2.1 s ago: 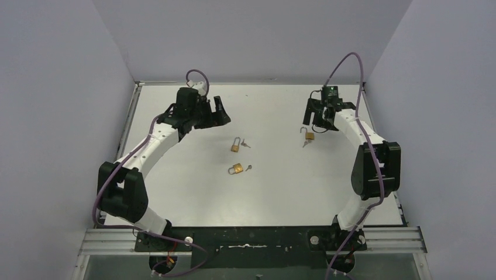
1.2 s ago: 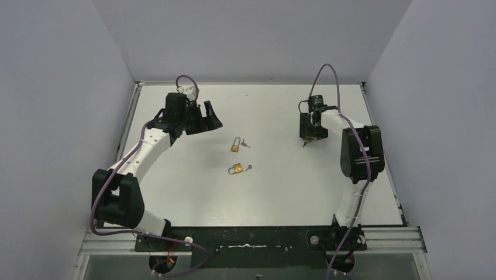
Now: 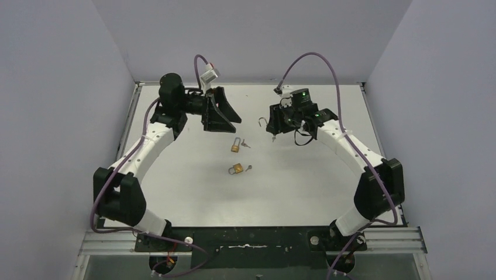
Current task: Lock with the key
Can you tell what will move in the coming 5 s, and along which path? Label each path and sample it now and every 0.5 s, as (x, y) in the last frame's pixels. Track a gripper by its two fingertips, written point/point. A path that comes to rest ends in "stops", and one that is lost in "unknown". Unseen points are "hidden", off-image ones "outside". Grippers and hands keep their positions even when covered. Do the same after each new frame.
brass padlock: (269, 126) (258, 123) (253, 121) (253, 120) (252, 116) (241, 96) (225, 77) (224, 72) stops
silver keys on a ring: (274, 138) (267, 135) (263, 134) (263, 134) (261, 130) (248, 110) (237, 89) (239, 81) (237, 79) stops
robot's left gripper: (241, 120)/(236, 129) (239, 93)/(239, 99) (238, 106)/(241, 111) (245, 117)/(245, 117) (247, 114)/(247, 114) (235, 87)/(235, 87) (215, 71)/(215, 71) (214, 67)/(214, 67) stops
robot's right gripper: (269, 129)/(275, 127) (255, 128)/(260, 124) (254, 125)/(259, 121) (253, 127)/(258, 122) (253, 126)/(257, 122) (254, 100)/(266, 83) (232, 86)/(234, 67) (230, 93)/(229, 68) (228, 86)/(227, 64) (223, 83)/(222, 66) (222, 76)/(222, 71)

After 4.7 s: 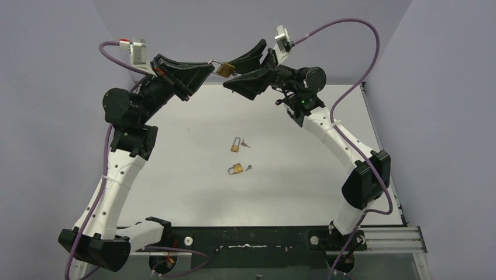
brass padlock: (223, 69) (222, 69) (235, 79) (238, 97) (239, 106) (239, 107) (240, 106) (240, 106) (240, 106) (242, 104) (243, 101)
silver keys on a ring: (236, 77) (236, 78) (251, 90) (254, 106) (257, 113) (257, 114) (258, 113) (258, 113) (258, 113) (259, 111) (260, 109)
robot's left gripper: (213, 64)/(213, 64) (212, 64)/(212, 64) (196, 65)/(205, 77) (223, 85)/(217, 88) (227, 105)/(219, 112) (234, 103)/(226, 109) (236, 103)/(232, 107) (233, 103)/(231, 105) (231, 105)/(231, 105) (232, 104)/(232, 104) (234, 100)/(234, 100)
robot's right gripper: (223, 82)/(221, 68) (221, 73)/(220, 72) (237, 84)/(236, 83) (241, 107)/(240, 106) (243, 110)/(242, 109) (244, 110)/(242, 109) (244, 110)/(242, 109) (244, 110)/(242, 109) (244, 110)/(242, 109) (244, 108)/(243, 107) (245, 106)/(244, 105)

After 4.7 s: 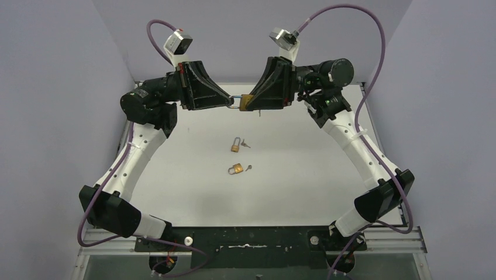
brass padlock: (243, 102) (243, 101) (243, 99) (241, 94) (239, 90) (238, 86) (240, 86) (242, 85) (243, 82) (245, 89) (247, 86)
silver keys on a ring: (260, 110) (260, 109) (260, 108) (257, 103) (255, 99) (254, 94) (255, 95) (257, 95) (259, 96) (262, 99) (265, 95)
robot's left gripper: (233, 101)/(233, 101) (235, 100)/(235, 100) (235, 98)/(235, 98) (235, 94)/(235, 94) (233, 88)/(233, 88) (233, 86)/(233, 86) (236, 83)/(236, 83) (240, 83)/(240, 83) (242, 81)/(241, 82) (242, 84)/(232, 93) (233, 92)/(225, 98)
robot's right gripper: (245, 106)/(243, 105) (245, 106)/(243, 105) (245, 103)/(244, 102) (241, 101)/(241, 100) (239, 95)/(238, 94) (237, 90)/(237, 89) (236, 89)/(236, 88) (238, 88)/(238, 87) (242, 87)/(242, 86) (246, 91)/(246, 90) (249, 87)/(248, 87)

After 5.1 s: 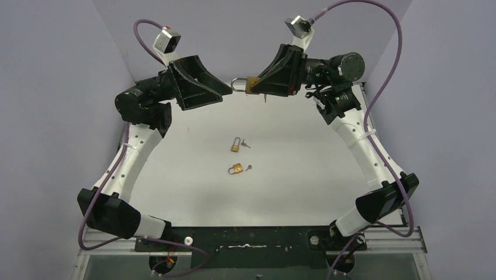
brass padlock: (247, 85) (247, 87) (247, 89) (246, 91) (246, 94) (245, 97) (244, 100) (244, 104) (248, 108) (250, 108) (248, 103)
silver keys on a ring: (265, 94) (265, 96) (264, 98) (263, 100) (263, 102) (262, 105) (261, 107) (261, 109) (264, 112) (264, 113) (263, 109)
robot's left gripper: (232, 90)/(223, 96) (230, 82)/(223, 86) (235, 91)/(229, 94) (238, 93)/(235, 95) (238, 95)/(238, 95) (236, 100)/(236, 100) (235, 102)/(235, 102) (239, 107)/(239, 107) (247, 111)/(247, 111) (249, 112)/(249, 112) (246, 107)/(246, 107)
robot's right gripper: (250, 88)/(249, 87) (249, 93)/(248, 92) (249, 94)/(248, 92) (249, 94)/(248, 93) (249, 96)/(248, 95) (245, 101)/(244, 100) (243, 104)/(242, 102) (245, 109)/(243, 107) (248, 113)/(246, 112) (248, 114)/(246, 113) (245, 111)/(244, 109)

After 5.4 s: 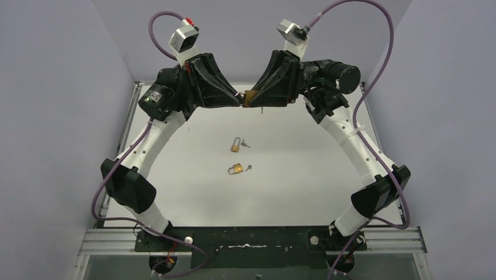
brass padlock: (247, 98) (250, 89) (253, 78) (251, 79) (249, 78) (247, 78) (247, 78) (245, 77) (242, 75) (264, 100) (274, 141)
silver keys on a ring: (262, 106) (262, 97) (263, 88) (265, 90) (261, 88) (259, 89) (258, 89) (263, 87) (272, 85) (291, 104) (302, 132)
robot's left gripper: (245, 100)/(245, 100) (251, 92)/(251, 92) (245, 72)/(245, 72) (244, 74)/(244, 74) (242, 73)/(242, 73) (241, 73)/(241, 73) (240, 73)/(240, 73) (239, 73)/(239, 73) (233, 69)/(233, 69) (260, 95)/(260, 95) (275, 137)/(275, 137)
robot's right gripper: (246, 104)/(244, 102) (246, 99)/(234, 88) (285, 69)/(275, 57) (265, 87)/(265, 77) (257, 90)/(258, 85) (256, 93)/(256, 87) (256, 91)/(256, 88) (255, 89)/(255, 89) (275, 82)/(275, 82) (292, 101)/(292, 101) (303, 129)/(303, 129)

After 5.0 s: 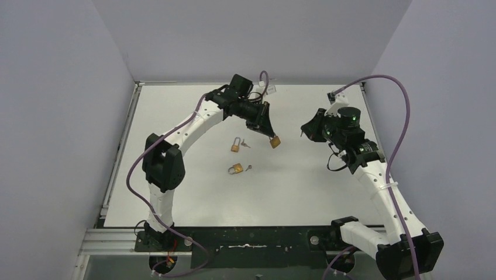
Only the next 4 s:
brass padlock: (274, 141) (274, 145) (274, 149) stops
silver keys on a ring: (302, 131) (295, 140) (288, 149) (282, 155) stops
robot's left gripper: (274, 136)/(274, 136) (281, 150)/(281, 150) (279, 154)/(279, 154) (276, 147)/(276, 147) (276, 146)/(277, 147) (271, 141)/(280, 145) (257, 122)/(276, 129) (194, 106)/(216, 107) (163, 118)/(185, 115)
robot's right gripper: (303, 128)/(303, 128) (292, 145)/(292, 145) (284, 152)/(284, 152) (281, 153)/(281, 153) (277, 151)/(283, 153) (280, 145)/(292, 149) (283, 133)/(302, 138) (298, 121)/(320, 128) (315, 124)/(337, 132)

